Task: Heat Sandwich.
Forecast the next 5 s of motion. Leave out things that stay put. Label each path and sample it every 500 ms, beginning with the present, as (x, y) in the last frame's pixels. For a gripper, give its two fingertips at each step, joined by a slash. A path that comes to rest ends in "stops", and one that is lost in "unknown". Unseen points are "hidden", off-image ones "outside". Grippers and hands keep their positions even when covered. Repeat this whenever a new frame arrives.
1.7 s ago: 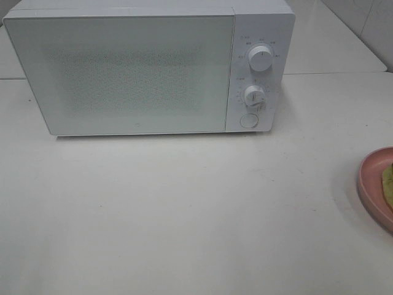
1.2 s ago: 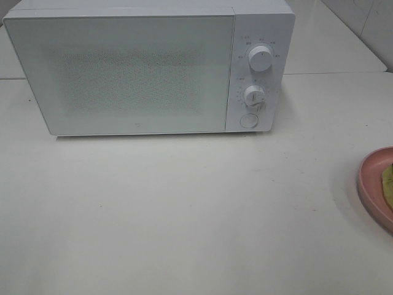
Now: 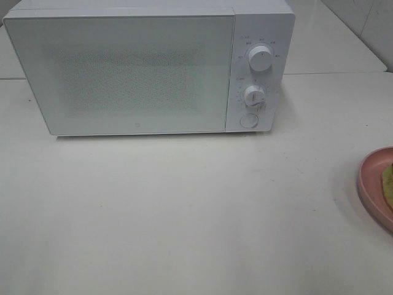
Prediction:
black robot gripper: outside outside outside outside (336, 85)/(340, 80) (313, 91)/(317, 87) (278, 105)/(282, 101) (259, 126)/(263, 125) (256, 126)/(260, 125) (268, 127)/(271, 124) (277, 132)/(278, 127)

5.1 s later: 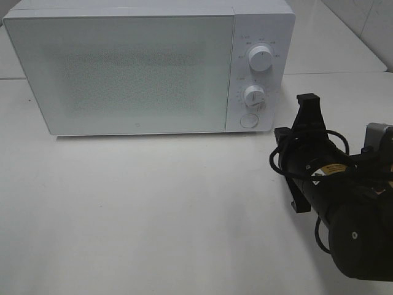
white microwave door: (128, 75) (128, 75) (128, 75) (128, 75) (128, 75) (128, 75) (128, 75) (128, 75) (124, 85) (96, 120) (72, 140)
black robot gripper: (277, 133)/(278, 129) (269, 133)/(270, 129) (253, 130)/(254, 126) (250, 125)/(251, 122) (248, 123)/(248, 119) stops

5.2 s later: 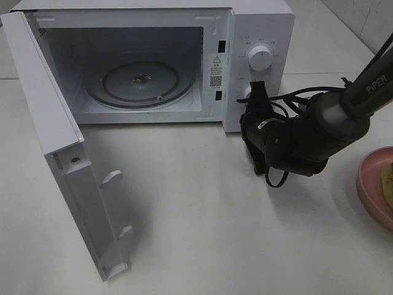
black robot gripper: (247, 122)/(248, 118) (249, 125)/(250, 121) (250, 128)/(252, 124) (248, 138)/(250, 134) (256, 161)/(261, 158) (280, 178)/(298, 173) (308, 188)/(344, 178) (328, 197)/(377, 185) (334, 206)/(389, 193) (340, 211)/(388, 200) (344, 214)/(385, 207)

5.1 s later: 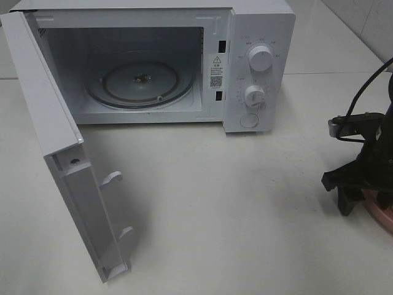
pink plate: (382, 188) (383, 188) (383, 188) (387, 188) (391, 182) (390, 177) (375, 174) (335, 169) (285, 162) (251, 157) (234, 160)
sandwich: (389, 186) (390, 186) (391, 186) hidden hidden hidden (365, 160) (336, 156) (286, 149) (251, 144) (233, 147)
black robot gripper: (345, 215)/(384, 208) (360, 210)/(373, 206) (363, 209)/(370, 206) (369, 213)/(376, 209) (372, 205)/(379, 201) (368, 202)/(374, 197) (347, 199)/(352, 193) (320, 202)/(323, 195) (292, 208)/(294, 199) (277, 200)/(278, 192) (271, 198)/(271, 190)

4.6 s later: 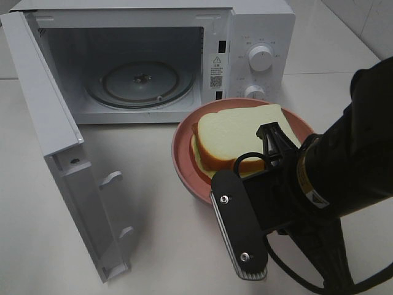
pink plate: (245, 156) (232, 161) (217, 163) (199, 152) (183, 133) (165, 116) (153, 110) (145, 107) (137, 100) (131, 91) (132, 81)
sandwich: (246, 143) (230, 148) (214, 150) (196, 141) (181, 124) (164, 108) (153, 102) (147, 99) (139, 91) (133, 83) (132, 73)
black robot gripper: (274, 199)/(275, 190) (270, 198)/(270, 190) (262, 195)/(262, 187) (241, 181)/(241, 173) (223, 162)/(223, 154) (201, 143)/(201, 135) (185, 135)/(185, 128) (174, 133)/(174, 126) (163, 124)/(163, 117) (153, 115)/(153, 108) (149, 105)/(149, 98)

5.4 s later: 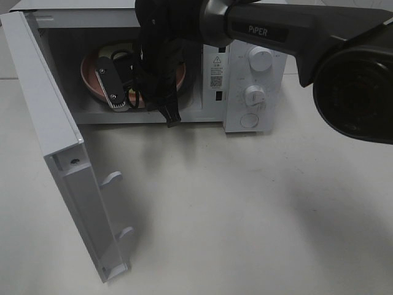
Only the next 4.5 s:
pink plate: (133, 74) (135, 78) (136, 82) (137, 85) stops
sandwich: (134, 66) (135, 71) (137, 75) (138, 78) stops
black robot gripper: (147, 98)/(147, 91) (150, 103)/(150, 90) (152, 109)/(152, 89) (155, 114)/(155, 87) (163, 119)/(163, 81) (182, 134)/(183, 87) (208, 154)/(212, 103) (250, 174)/(266, 123) (306, 186)/(344, 139) outside

